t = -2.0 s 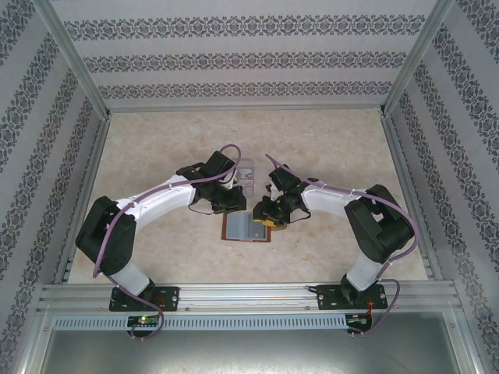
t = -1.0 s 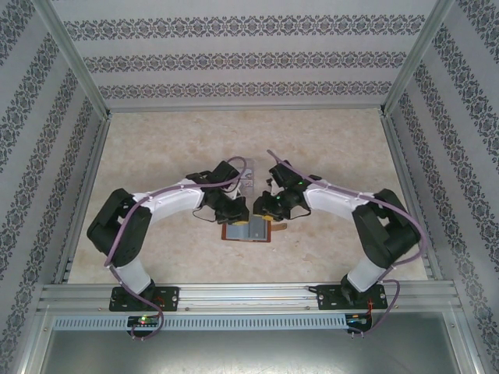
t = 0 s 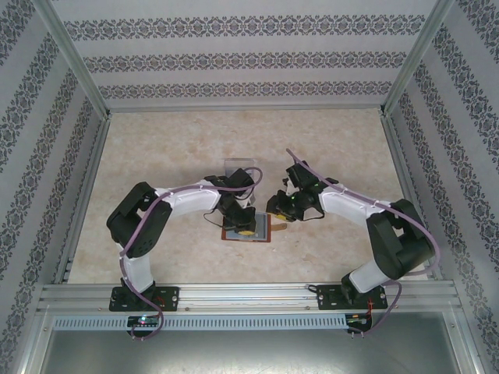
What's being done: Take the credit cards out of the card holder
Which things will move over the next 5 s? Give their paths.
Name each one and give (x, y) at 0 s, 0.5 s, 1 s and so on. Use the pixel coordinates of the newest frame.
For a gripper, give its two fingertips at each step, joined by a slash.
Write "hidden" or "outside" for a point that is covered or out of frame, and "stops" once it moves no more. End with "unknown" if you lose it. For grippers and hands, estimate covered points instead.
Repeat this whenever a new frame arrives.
robot's left gripper: (251, 233)/(253, 233) (246, 234)/(247, 234) (250, 233)/(254, 233) (247, 232)/(250, 232) (247, 233)/(248, 233) (247, 233)/(248, 233) (248, 233)/(249, 233) (248, 234)/(249, 233) (248, 234)/(249, 233) (248, 233)/(249, 233) (243, 221)/(246, 220)
robot's right gripper: (268, 212)/(275, 216) (260, 216)/(268, 220) (260, 216)/(268, 220) (260, 216)/(268, 220) (257, 214)/(265, 217) (257, 212)/(265, 215) (257, 217)/(265, 219) (255, 224)/(263, 227) (256, 225)/(264, 228) (257, 225)/(260, 226) (255, 223)/(257, 224)

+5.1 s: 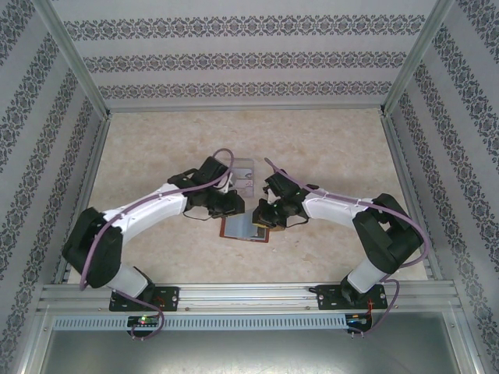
robot's left gripper: (240, 213)/(244, 212) (227, 207)/(231, 206) (219, 205)/(223, 203) (218, 207)/(222, 206) (226, 206)/(229, 205) (247, 209)/(250, 208) (254, 209)/(255, 209) (252, 206)/(255, 205) (248, 215)/(249, 214) (247, 222)/(248, 221) (246, 223)/(249, 221)
robot's right gripper: (253, 223)/(255, 223) (234, 214)/(243, 217) (222, 216)/(233, 219) (215, 218)/(225, 220) (223, 214)/(232, 216) (247, 217)/(255, 220) (253, 218)/(260, 221) (252, 214)/(260, 217) (253, 209)/(260, 211) (253, 212)/(259, 215) (253, 215)/(261, 220)

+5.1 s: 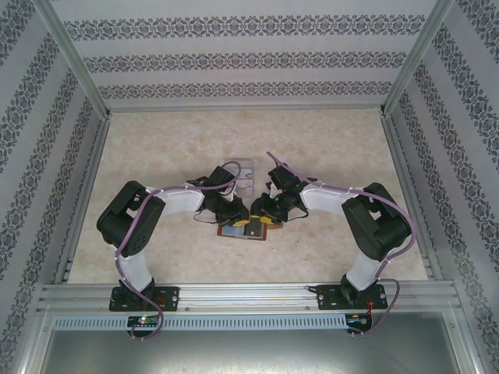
black credit card: (253, 224) (247, 223) (245, 223) (245, 222) (246, 222) (244, 221) (238, 217) (236, 205) (238, 185) (240, 166) (239, 158)
robot's left gripper: (246, 222)/(248, 221) (241, 221)/(244, 220) (237, 221)/(242, 219) (235, 221)/(241, 219) (239, 221)/(242, 219) (241, 219)/(241, 219) (233, 214)/(233, 214) (232, 201)/(232, 201) (233, 181)/(233, 181) (238, 163)/(238, 163) (237, 155)/(237, 155)
robot's right gripper: (253, 215)/(262, 220) (252, 215)/(262, 220) (248, 214)/(258, 218) (246, 217)/(256, 221) (246, 218)/(256, 221) (246, 217)/(256, 221) (249, 213)/(259, 217) (256, 205)/(265, 209) (261, 199)/(271, 204) (264, 195)/(274, 200) (268, 191)/(277, 196)

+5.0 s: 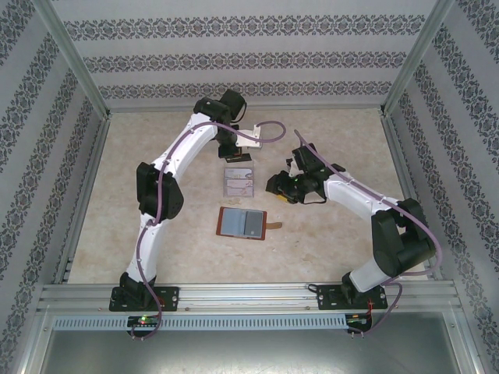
robot's left gripper: (237, 155)/(237, 155) (237, 160)/(237, 160) (235, 162)/(235, 164) (233, 155)/(233, 158) (234, 149)/(234, 153) (233, 146)/(235, 148) (237, 161)/(238, 162) (241, 183)/(241, 183) (248, 212)/(248, 212) (257, 219)/(257, 219) (256, 228)/(256, 228)
robot's right gripper: (268, 190)/(277, 196) (269, 189)/(278, 195) (269, 190)/(278, 195) (269, 190)/(278, 195) (269, 190)/(278, 196) (269, 190)/(278, 196) (264, 193)/(274, 198) (260, 198)/(270, 203) (264, 213)/(267, 214) (263, 218)/(265, 219) (263, 221)/(265, 222)

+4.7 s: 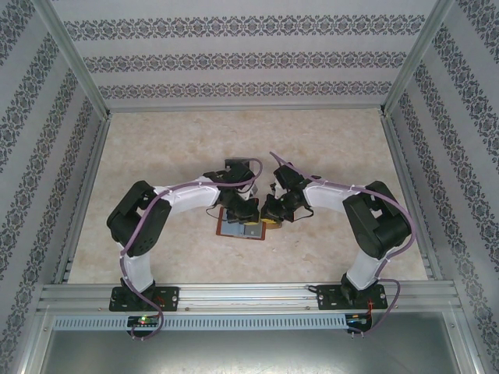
robot's left gripper: (257, 223)/(257, 223) (255, 228)/(255, 228) (250, 228)/(250, 228) (247, 230)/(247, 230) (245, 230)/(245, 230) (244, 226)/(244, 226) (244, 221)/(244, 221) (240, 231)/(242, 230) (242, 232)/(248, 230) (243, 231)/(243, 231) (243, 229)/(243, 229)
robot's right gripper: (262, 219)/(264, 220) (262, 221)/(265, 222) (262, 221)/(265, 222) (258, 215)/(263, 218) (253, 216)/(261, 219) (251, 216)/(260, 219) (250, 215)/(258, 219) stops

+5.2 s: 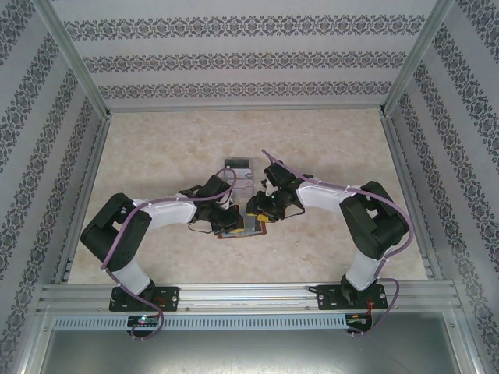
robot's left gripper: (243, 229)/(243, 228) (245, 229)/(246, 228) (247, 227)/(247, 227) (248, 226)/(248, 226) (245, 227)/(249, 224) (229, 217)/(235, 214) (218, 217)/(224, 214) (220, 218)/(226, 215) (223, 220)/(227, 218) stops
robot's right gripper: (248, 214)/(258, 218) (247, 215)/(257, 219) (247, 214)/(257, 218) (249, 217)/(259, 222) (248, 216)/(258, 220) (239, 212)/(248, 217) (226, 214)/(236, 218) (230, 213)/(240, 216) (226, 215)/(236, 219) (223, 210)/(233, 215) (215, 210)/(225, 215)

